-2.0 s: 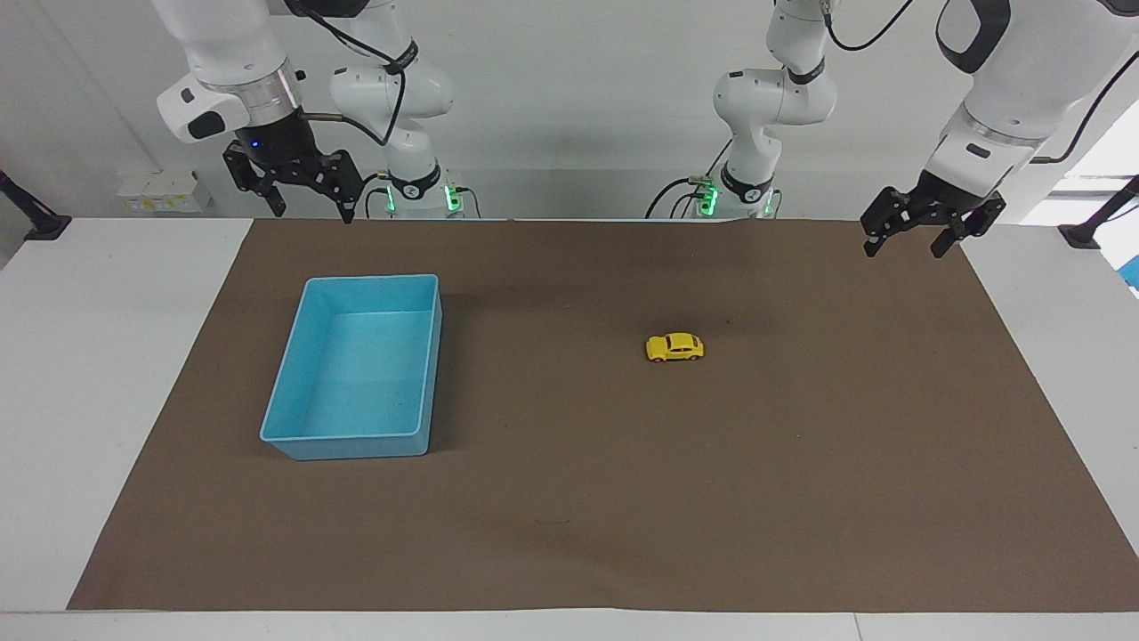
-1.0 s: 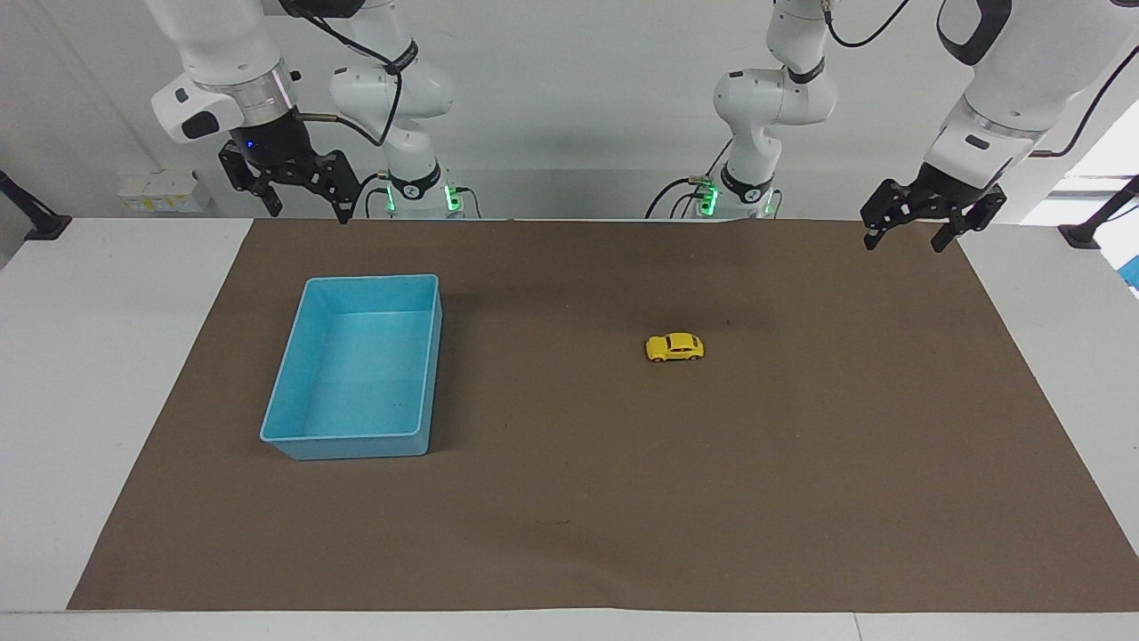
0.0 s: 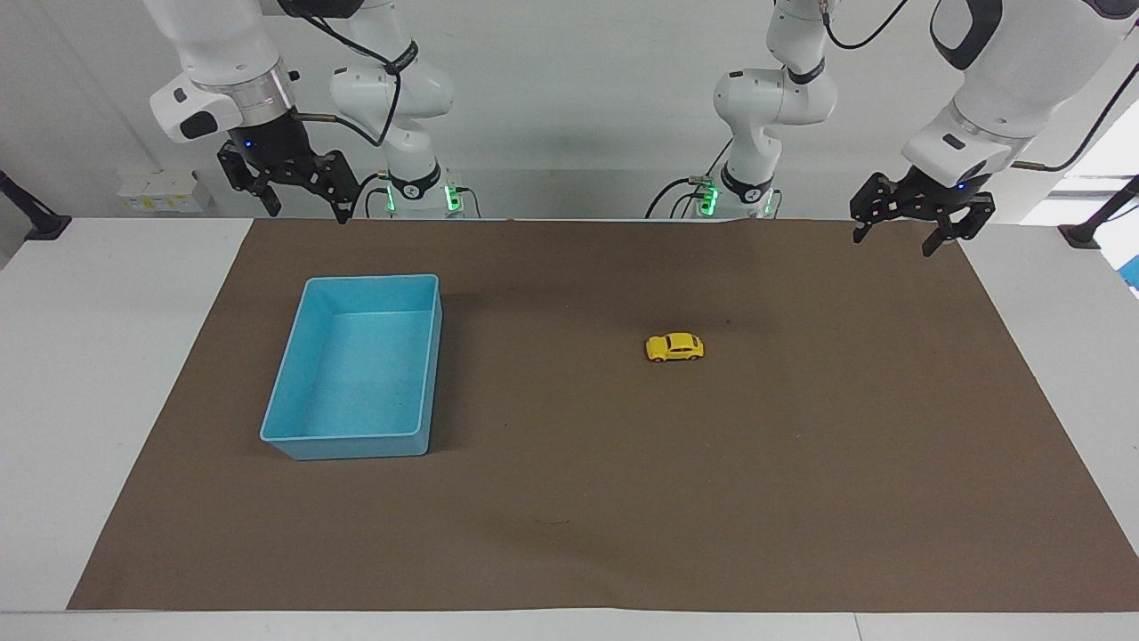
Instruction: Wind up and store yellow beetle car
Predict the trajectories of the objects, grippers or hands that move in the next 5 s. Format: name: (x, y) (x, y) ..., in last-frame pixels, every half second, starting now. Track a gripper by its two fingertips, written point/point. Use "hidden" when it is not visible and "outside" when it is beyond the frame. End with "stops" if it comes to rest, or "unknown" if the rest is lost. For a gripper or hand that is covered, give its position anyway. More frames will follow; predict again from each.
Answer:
yellow beetle toy car: (675, 347) (675, 347) (675, 347) (675, 347) (675, 347) (675, 347) (675, 347) (675, 349) (679, 349) (720, 353) (755, 358)
robot's left gripper: (852, 240)/(914, 265) (849, 250)/(896, 292) (819, 286)/(851, 333) (780, 321)/(796, 369) (722, 334)/(730, 377) (683, 332)/(692, 371) (672, 331)/(682, 363) (674, 339)/(680, 357) (690, 340)/(696, 358) (727, 345)/(733, 362) (757, 348)/(764, 366)

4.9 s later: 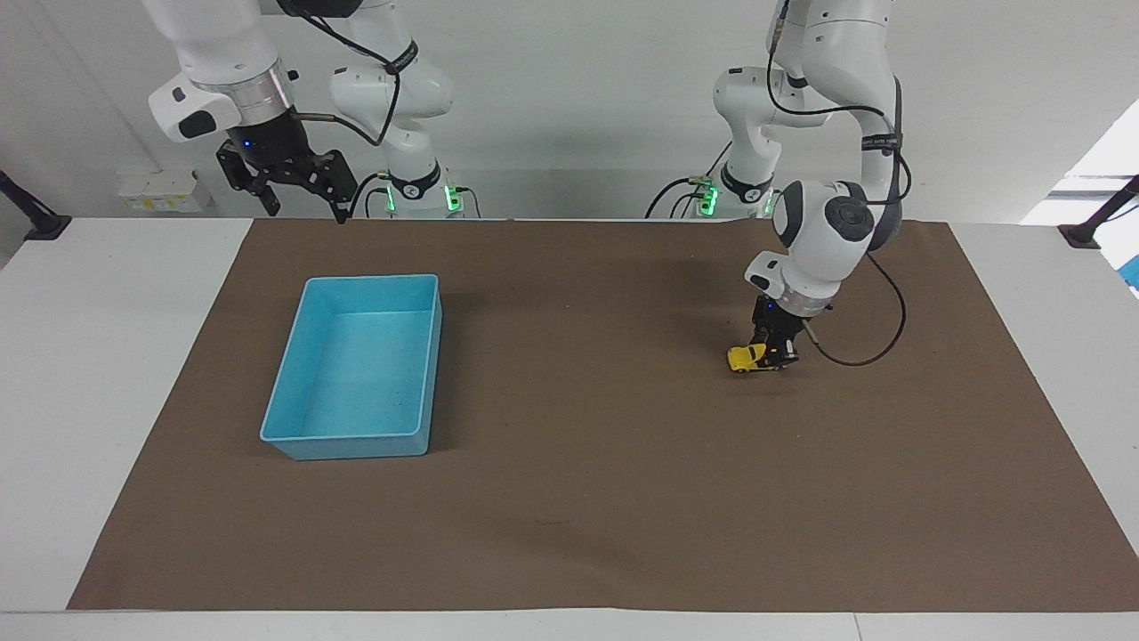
yellow beetle toy car: (756, 358) (742, 358) (602, 365) (471, 373) stops
robot's left gripper: (757, 348)/(764, 366) (762, 341)/(774, 370) (782, 313)/(813, 353) (831, 301)/(888, 324) (868, 286)/(932, 295) (865, 252)/(927, 258) (875, 238)/(940, 242) stops
robot's right gripper: (276, 210)/(341, 218) (276, 210)/(340, 218) (276, 210)/(340, 218) (274, 209)/(338, 217) (281, 204)/(349, 201) (302, 211)/(361, 182) (344, 230)/(380, 189) (395, 274)/(416, 230) (447, 330)/(459, 288) (453, 356)/(465, 315) (459, 382)/(471, 341)

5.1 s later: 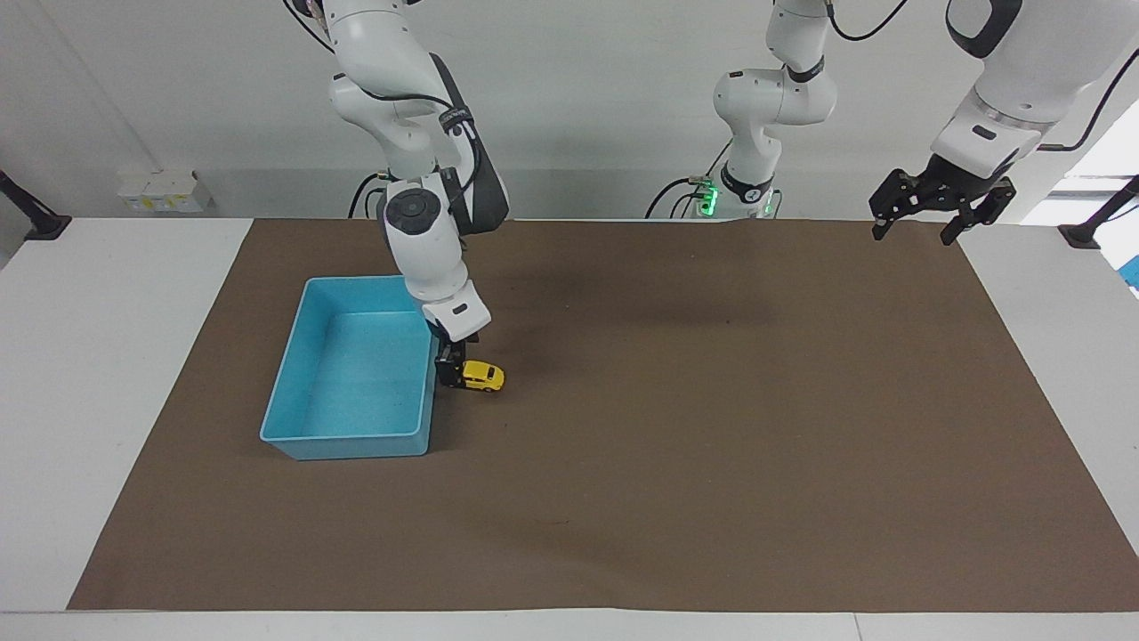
yellow beetle toy car: (473, 376) (473, 376) (473, 376) (475, 374) (477, 363) (434, 342) (364, 338) (359, 345) (367, 354) (371, 366) (372, 369)
robot's right gripper: (460, 385)/(471, 345) (462, 387)/(473, 347) (470, 384)/(478, 351) (472, 381)/(477, 362) (497, 372)/(502, 351) (430, 342)/(437, 320) (343, 349)/(349, 326) (362, 358)/(367, 338) (368, 370)/(373, 349) (361, 374)/(370, 331) (330, 337)/(349, 290)

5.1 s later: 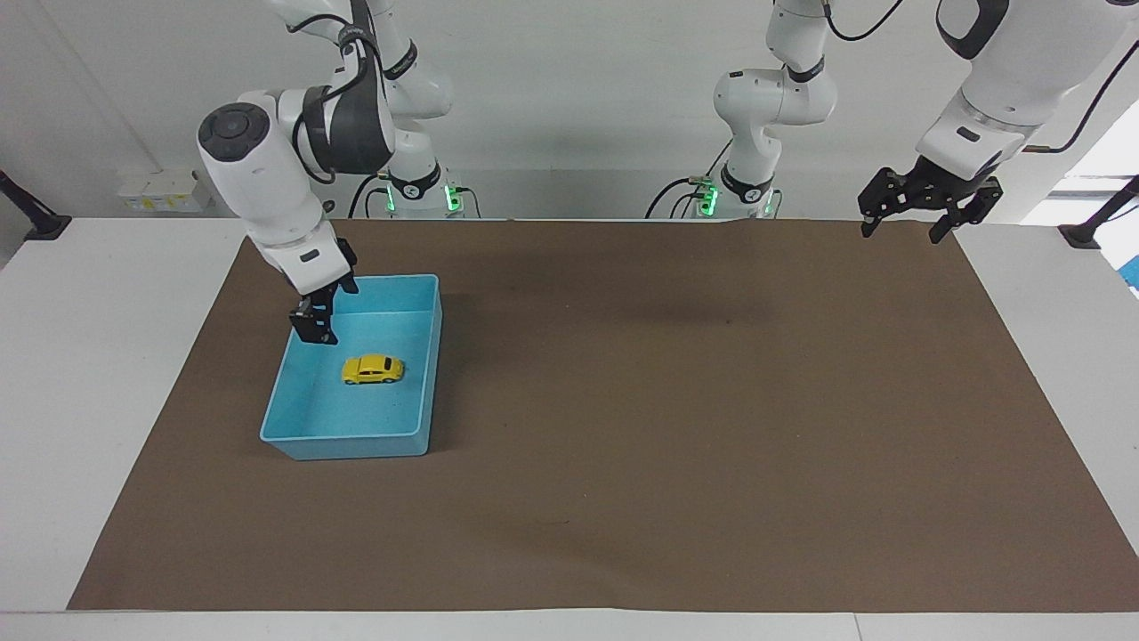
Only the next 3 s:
robot's right gripper: (324, 328)/(348, 281) (293, 247)/(346, 213) (296, 213)/(362, 207) (271, 214)/(329, 223) (274, 239)/(335, 244) (305, 229)/(370, 231) (285, 214)/(350, 218)

